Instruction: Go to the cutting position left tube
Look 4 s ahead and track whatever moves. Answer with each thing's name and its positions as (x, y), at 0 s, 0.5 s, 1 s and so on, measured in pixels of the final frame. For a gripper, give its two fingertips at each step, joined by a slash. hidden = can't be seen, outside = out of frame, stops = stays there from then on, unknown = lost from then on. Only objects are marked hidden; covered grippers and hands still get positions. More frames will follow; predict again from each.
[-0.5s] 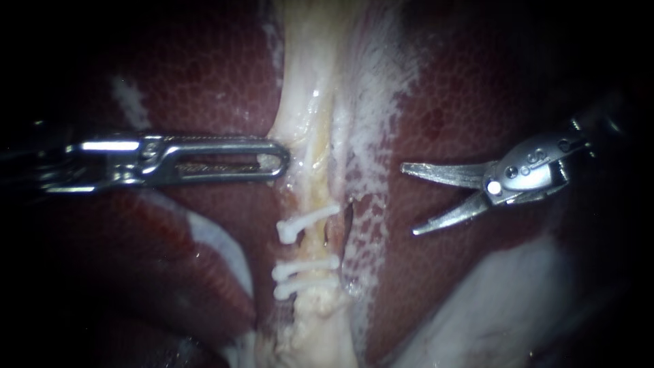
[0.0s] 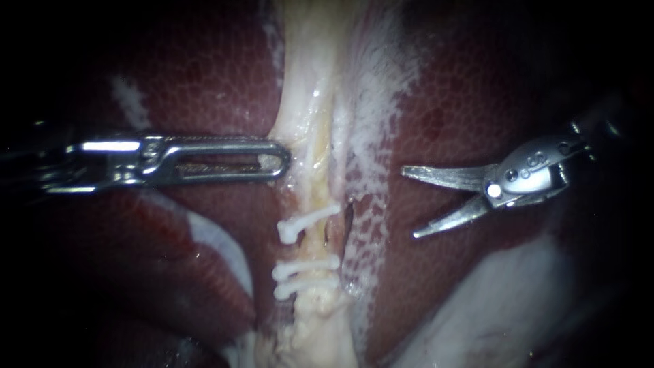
pale duct with white clips: (310, 217) (297, 220) (284, 224) (278, 225) (276, 226) (274, 226) (276, 226) stops
left gripper: (290, 162)/(286, 154) (274, 166)/(270, 158) (258, 170)/(254, 161) (251, 172)/(247, 163) (251, 172)/(247, 163) (251, 172)/(247, 163) (253, 172)/(249, 163) stops
right gripper: (403, 171)/(414, 236) (359, 200)/(370, 262) (316, 229)/(325, 287) (294, 242)/(298, 299) (286, 245)/(282, 302) (278, 247)/(266, 305) (270, 246)/(262, 302) (263, 245)/(259, 299) (255, 243)/(255, 296)

